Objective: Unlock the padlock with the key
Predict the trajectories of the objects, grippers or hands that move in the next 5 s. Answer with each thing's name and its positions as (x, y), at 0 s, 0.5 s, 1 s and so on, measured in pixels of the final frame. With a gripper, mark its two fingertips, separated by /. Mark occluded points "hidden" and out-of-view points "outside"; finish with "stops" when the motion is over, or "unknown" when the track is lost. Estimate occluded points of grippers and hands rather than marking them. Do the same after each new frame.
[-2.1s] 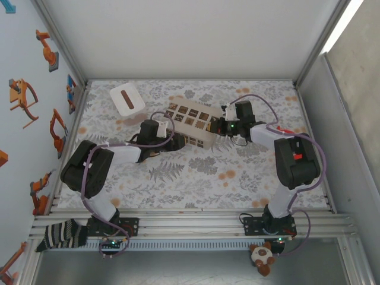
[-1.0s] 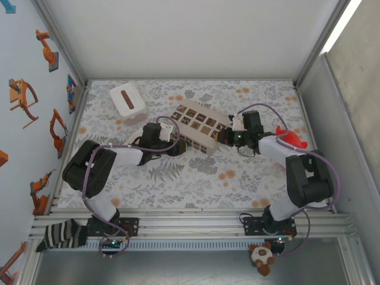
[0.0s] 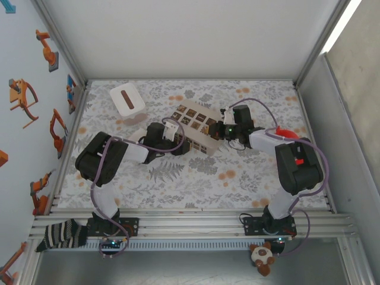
robot's left gripper: (185, 143)/(191, 147) (187, 143)/(193, 145) (189, 143)/(194, 146) (190, 143)/(195, 146) (191, 143)/(194, 144) (193, 144)/(196, 144) (197, 144)/(200, 144) stops
robot's right gripper: (207, 131)/(207, 131) (207, 131)/(207, 131) (207, 131)/(207, 131) (207, 131)/(207, 131) (207, 130)/(207, 130) (211, 141)/(211, 141) (208, 168)/(208, 168) (206, 160)/(206, 160) (205, 156)/(206, 156) (204, 151)/(204, 151) (204, 149)/(204, 149)

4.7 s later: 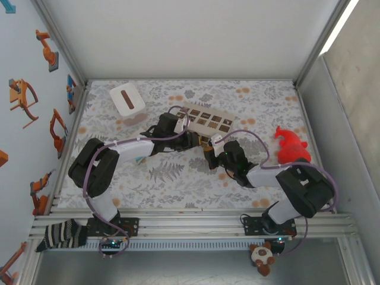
robot's left gripper: (198, 144)/(201, 144) (198, 144)/(201, 144) (198, 144)/(201, 143) (198, 144)/(201, 143) (198, 144)/(201, 143) (198, 144)/(201, 143) (197, 142)/(199, 141) (196, 138)/(198, 137) (198, 141)/(201, 140) (196, 148)/(204, 145) (177, 147)/(185, 142)
robot's right gripper: (204, 150)/(204, 150) (204, 149)/(204, 149) (204, 149)/(204, 149) (204, 149)/(204, 149) (204, 149)/(204, 149) (203, 147)/(203, 147) (201, 145)/(201, 145) (198, 139)/(198, 139) (200, 144)/(200, 144) (200, 150)/(200, 150) (199, 151)/(199, 151)

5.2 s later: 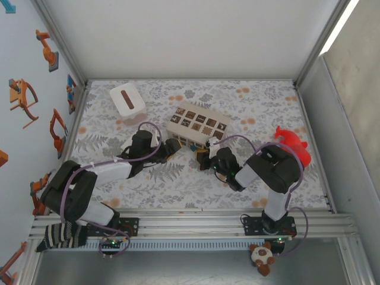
beige patterned storage box: (198, 127) (195, 129) (191, 131) stops
small blue padlock: (193, 147) (189, 150) (185, 152) (183, 153) (182, 153) hidden hidden hidden hidden hidden hidden
small silver key: (196, 151) (192, 154) (188, 156) (185, 157) hidden hidden hidden hidden hidden hidden hidden
robot's left gripper: (175, 152)/(182, 147) (179, 152)/(182, 146) (176, 155)/(179, 150) (179, 156)/(181, 151) (183, 154)/(184, 151) (184, 152)/(184, 151) (184, 152)/(184, 151) (184, 152)/(184, 151) stops
robot's right gripper: (196, 152)/(197, 152) (192, 155)/(192, 155) (188, 157)/(188, 157) (185, 157)/(185, 157) (185, 157)/(185, 157) (182, 156)/(186, 156) (188, 154)/(193, 153) (194, 164)/(199, 156) (196, 168)/(198, 157) (187, 161)/(189, 151) (187, 158)/(188, 152)

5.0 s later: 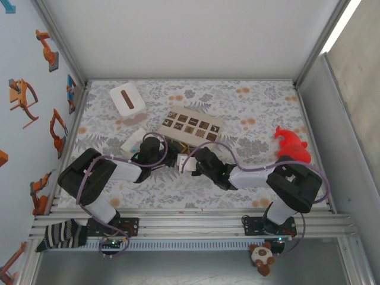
beige patterned storage box: (191, 131) (191, 130) (191, 129) (192, 129) (195, 130) (197, 130) (201, 131) (205, 132) stops
small blue padlock: hidden hidden hidden hidden hidden (201, 149) (205, 151) stops
robot's left gripper: (186, 150)/(186, 148) (186, 150)/(187, 149) (187, 149)/(187, 147) (188, 150)/(189, 148) (186, 152)/(188, 146) (155, 141)/(162, 132) (147, 146)/(157, 138) (147, 145)/(157, 137) (145, 145)/(156, 137) (146, 140)/(158, 131) (156, 136)/(167, 128)
robot's right gripper: (187, 158)/(188, 152) (188, 154)/(188, 152) (189, 151)/(189, 151) (190, 153)/(190, 153) (193, 155)/(193, 155) (198, 155)/(198, 155) (207, 158)/(207, 158) (206, 162)/(206, 162) (206, 162)/(209, 164) (212, 153)/(221, 158) (211, 152)/(219, 156)

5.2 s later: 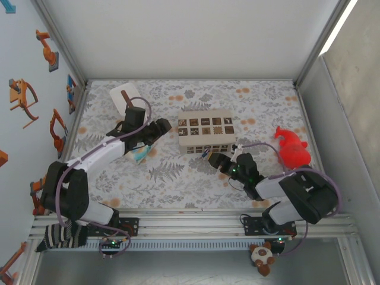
small blue padlock: (205, 154) hidden hidden hidden hidden hidden (201, 152) (203, 152) (206, 150) (210, 148) (217, 150)
small silver key: (201, 158) (201, 158) (201, 158) hidden hidden hidden (198, 156) (199, 155) (203, 154) (208, 151) (215, 153)
robot's left gripper: (160, 135)/(170, 128) (168, 134)/(176, 128) (170, 137)/(177, 131) (171, 137)/(177, 131) (171, 136)/(178, 131) (171, 136)/(178, 131) (171, 135)/(178, 131) (172, 136)/(178, 131) (173, 137)/(180, 133) (173, 137)/(180, 133) (166, 133)/(175, 127)
robot's right gripper: (209, 155)/(216, 159) (203, 150)/(209, 154) (203, 149)/(208, 152) (203, 146)/(209, 149) (200, 145)/(205, 147) (202, 146)/(204, 147) (204, 146)/(204, 147) (206, 146)/(206, 146) (211, 145)/(211, 145) (216, 144)/(216, 144) (222, 145)/(222, 145)

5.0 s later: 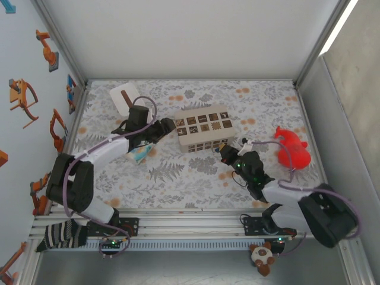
small blue padlock: (217, 150) (226, 155) (223, 172) (219, 177) (216, 178) (213, 178) stops
small silver key: (215, 153) (224, 159) (221, 178) (218, 183) (216, 183) stops
robot's left gripper: (166, 133)/(175, 127) (146, 126)/(158, 121) (125, 135)/(143, 129) (121, 137)/(139, 131) (122, 137)/(140, 132) (121, 138)/(140, 132) (116, 139)/(135, 133) (102, 139)/(125, 131) (89, 147)/(112, 140) (84, 145)/(107, 138) (94, 144)/(115, 140)
robot's right gripper: (222, 145)/(222, 145) (228, 150)/(229, 150) (223, 166)/(223, 166) (218, 172)/(218, 172) (213, 173)/(213, 173) (210, 173)/(211, 173) (211, 169)/(215, 169) (227, 147)/(235, 146) (248, 139)/(268, 139) (261, 138)/(282, 142) (257, 134)/(278, 137)

